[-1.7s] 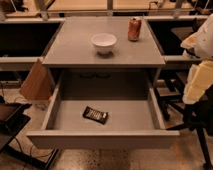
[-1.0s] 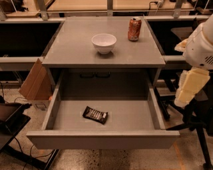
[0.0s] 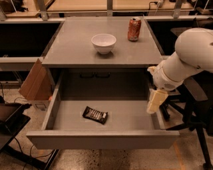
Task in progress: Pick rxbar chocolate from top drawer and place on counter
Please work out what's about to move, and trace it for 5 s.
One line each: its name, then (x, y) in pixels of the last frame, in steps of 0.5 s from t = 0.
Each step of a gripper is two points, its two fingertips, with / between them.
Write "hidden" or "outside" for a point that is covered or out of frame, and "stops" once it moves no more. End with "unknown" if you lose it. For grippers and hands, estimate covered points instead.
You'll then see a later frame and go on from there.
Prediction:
robot gripper with yellow fingers: (150, 112)/(148, 69) (146, 114)/(144, 72) (135, 116)/(135, 77) (121, 119)/(123, 83) (110, 122)/(114, 90) (100, 126)/(106, 96) (96, 128)/(103, 99) (94, 126)/(101, 102) (95, 119)/(98, 110) (96, 119)/(99, 110) (98, 118)/(101, 109)

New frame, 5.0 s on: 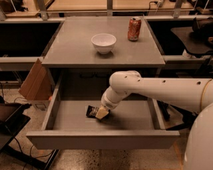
black rxbar chocolate bar: (98, 113) (95, 104) (95, 102) (91, 103) (77, 106) (44, 83) (51, 59) (66, 43) (66, 41) (69, 33) (71, 25)
robot gripper with yellow fingers: (98, 118)/(101, 109) (95, 110)/(98, 101) (95, 108)/(97, 99) (91, 109)/(93, 100) (78, 112)/(80, 103) (44, 90)/(47, 80) (51, 66)/(54, 56) (65, 49)/(67, 40) (64, 47)/(67, 38) (66, 39)/(69, 31) (67, 30)/(72, 23)

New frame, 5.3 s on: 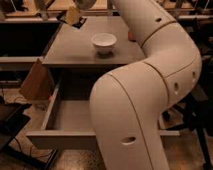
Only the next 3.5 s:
black rxbar chocolate bar: (72, 20) (72, 23) (74, 27) (75, 30) (75, 31) (79, 34) (82, 44) (82, 44)
robot gripper with yellow fingers: (69, 24)/(73, 17) (68, 27)/(74, 21) (69, 30)/(76, 24) (70, 33)/(77, 27) (70, 34)/(77, 28) (71, 35)/(83, 28) (66, 37)/(88, 25) (62, 37)/(91, 24)

